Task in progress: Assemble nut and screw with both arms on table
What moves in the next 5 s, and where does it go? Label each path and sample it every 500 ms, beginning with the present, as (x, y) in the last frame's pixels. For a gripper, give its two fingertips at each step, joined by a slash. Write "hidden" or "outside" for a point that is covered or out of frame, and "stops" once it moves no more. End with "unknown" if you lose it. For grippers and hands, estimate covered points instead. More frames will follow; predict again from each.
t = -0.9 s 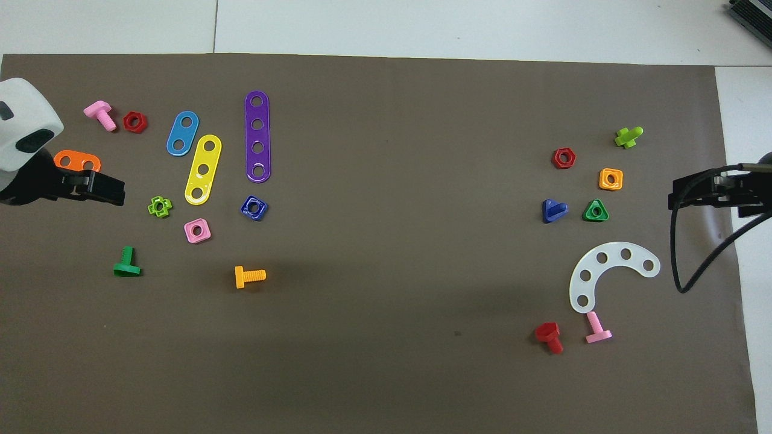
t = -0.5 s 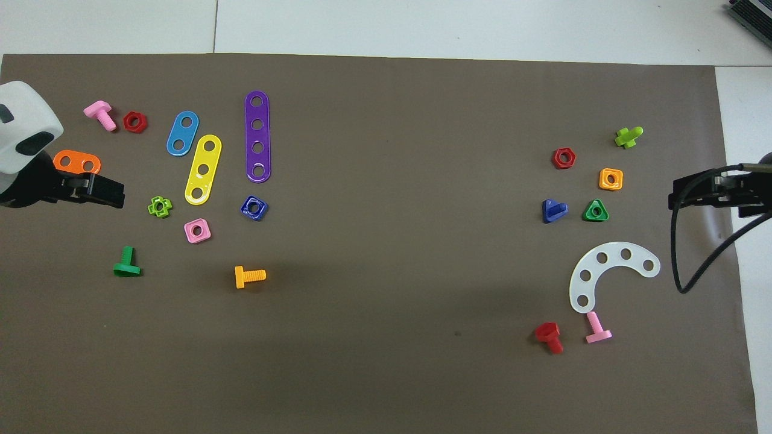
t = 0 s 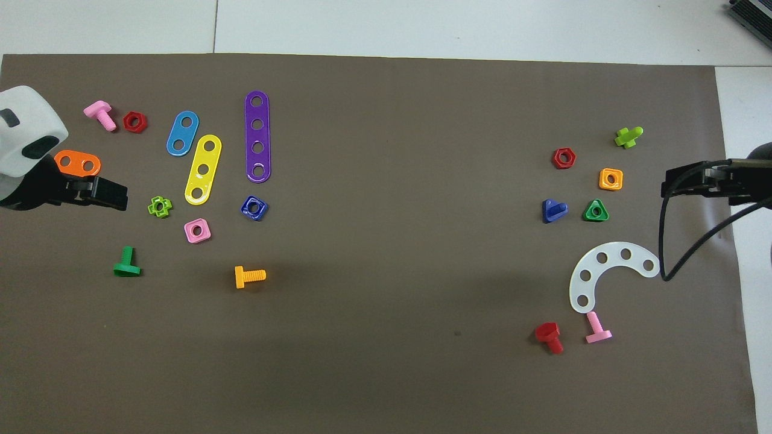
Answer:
blue triangular-head screw: (554, 211) (554, 211) (554, 211) (554, 211) (554, 211) (554, 211) (539, 200) (448, 192) hidden hidden (376, 205)
robot's left gripper: (120, 201)/(58, 197) (157, 190)/(102, 185) (216, 195)/(171, 182) (238, 205)/(201, 188) (257, 212)/(224, 194) (264, 215)/(236, 199) (266, 216)/(240, 201) (265, 215)/(244, 202) (263, 213)/(247, 203) stops
robot's right gripper: (731, 196)/(666, 189) (650, 181)/(598, 177) (583, 195)/(540, 199) (575, 203)/(551, 207) (572, 206)/(550, 210) (563, 208)/(555, 209) (565, 191)/(557, 192) (465, 169)/(456, 168) (392, 191)/(384, 190) (384, 203)/(375, 202) (397, 199)/(367, 196)

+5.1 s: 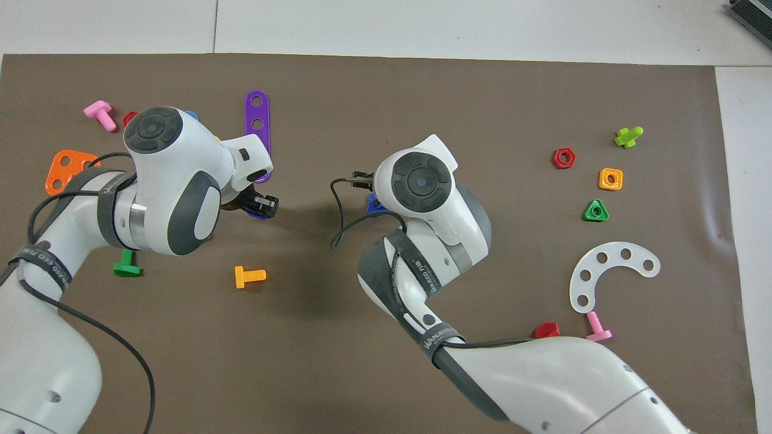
blue square nut: (257, 209) (295, 205) (352, 197) (375, 204) stops
robot's left gripper: (267, 210)/(248, 204) (318, 202)/(297, 201) (362, 194)/(341, 196) (382, 202)/(361, 203) (387, 205)/(365, 206) (387, 202)/(366, 204) (385, 205)/(365, 206) (388, 201)/(363, 202) (391, 194)/(352, 196) (292, 121)/(249, 133) (171, 130)/(116, 141)
robot's right gripper: (410, 188)/(371, 183) (554, 151)/(501, 141) (712, 172)/(649, 160) (727, 201)/(662, 190) (731, 207)/(665, 201) stops

